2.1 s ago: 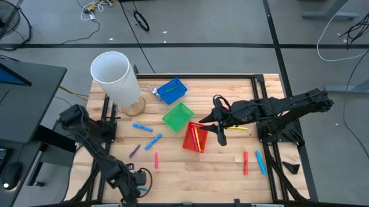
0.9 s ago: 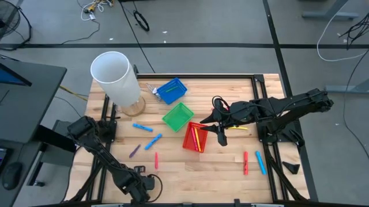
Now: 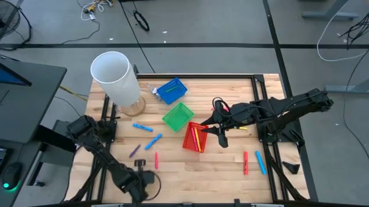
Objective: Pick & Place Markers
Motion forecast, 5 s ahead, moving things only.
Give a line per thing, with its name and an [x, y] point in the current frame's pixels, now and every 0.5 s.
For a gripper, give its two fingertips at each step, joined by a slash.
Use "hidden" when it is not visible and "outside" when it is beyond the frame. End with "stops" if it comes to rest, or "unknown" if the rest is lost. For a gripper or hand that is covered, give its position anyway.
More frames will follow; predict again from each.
robot's left gripper: [147, 178]/[147, 179] [156, 170]/[156, 171] [177, 157]/[177, 158] [188, 127]/[189, 127] [191, 107]/[192, 108] [189, 96]/[190, 97] [195, 93]/[196, 94] [182, 91]/[183, 92] [178, 85]/[179, 86] [174, 80]/[175, 81] [176, 84]/[176, 84]
robot's right gripper: [201, 130]/[201, 125] [205, 127]/[205, 122] [213, 122]/[213, 116] [221, 121]/[220, 115] [230, 119]/[227, 113] [230, 119]/[227, 113] [230, 122]/[227, 116] [232, 124]/[228, 118] [231, 124]/[228, 118] [233, 128]/[229, 122] [232, 128]/[229, 123]

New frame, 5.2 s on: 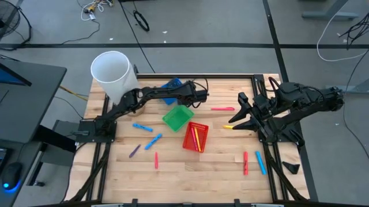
robot's left gripper: [177, 89]/[178, 89] [177, 90]/[178, 92] [178, 90]/[181, 93] [181, 87]/[184, 90] [182, 103]/[186, 107] [179, 120]/[186, 126] [177, 135]/[186, 142] [180, 136]/[190, 143] [179, 139]/[189, 148] [169, 131]/[178, 142] [147, 126]/[156, 134]

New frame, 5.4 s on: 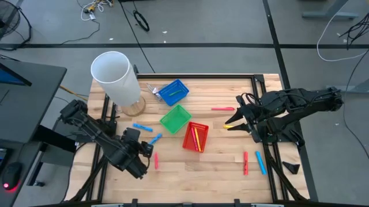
robot's left gripper: [134, 139]/[144, 142] [138, 143]/[148, 142] [146, 148]/[156, 147] [148, 153]/[158, 152] [151, 155]/[161, 155] [153, 157]/[163, 157] [160, 158]/[162, 158] [162, 155]/[163, 155] [176, 138]/[177, 138] [185, 125]/[186, 125] [189, 117]/[190, 118]
robot's right gripper: [227, 130]/[225, 124] [227, 130]/[225, 124] [228, 130]/[225, 124] [228, 130]/[226, 124] [228, 130]/[226, 124] [229, 130]/[226, 125] [229, 130]/[226, 125] [229, 130]/[226, 125] [228, 130]/[226, 124] [234, 129]/[232, 124] [250, 121]/[247, 115]

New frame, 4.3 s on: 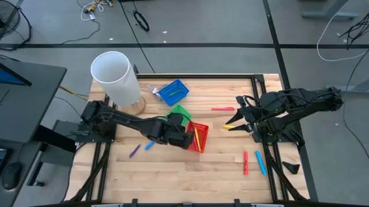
robot's left gripper: [183, 127]/[184, 127] [187, 121]/[187, 122] [188, 108]/[189, 108] [186, 106]/[187, 106] [187, 106]/[188, 106] [183, 96]/[184, 97] [183, 84]/[184, 85] [180, 87]/[180, 87] [177, 87]/[180, 88] [175, 86]/[182, 90] [177, 86]/[184, 90]
robot's right gripper: [228, 130]/[226, 124] [246, 123]/[244, 117] [250, 121]/[247, 116] stops

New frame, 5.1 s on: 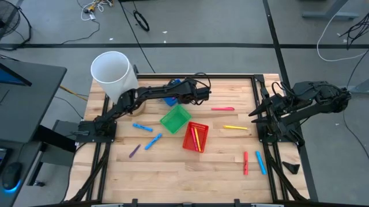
robot's left gripper: [178, 86]/[185, 91] [186, 95]/[194, 99] [176, 111]/[182, 118] [164, 120]/[169, 128] [143, 133]/[149, 139] [127, 143]/[135, 149] [128, 147]/[135, 152] [129, 145]/[136, 150] [135, 145]/[141, 149] [135, 146]/[142, 151] [138, 150]/[138, 150]
robot's right gripper: [250, 122]/[248, 117] [250, 122]/[248, 117] [250, 122]/[248, 117] [246, 124]/[244, 119] [236, 127]/[234, 122] [231, 129]/[229, 124] stops

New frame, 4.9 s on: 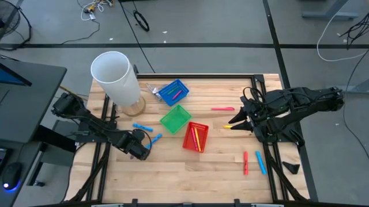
robot's left gripper: [137, 149]/[139, 150] [137, 149]/[138, 150] [141, 149]/[142, 150] [151, 145]/[152, 145] [174, 130]/[175, 131] [192, 111]/[192, 111] [185, 91]/[186, 91] [182, 90]/[183, 91] [178, 86]/[179, 86] [176, 86]/[179, 88] [179, 86]/[184, 90]
robot's right gripper: [230, 128]/[229, 123] [231, 129]/[229, 124] [231, 129]/[229, 124] [230, 128]/[229, 123] [241, 124]/[239, 119] [251, 120]/[248, 115] stops

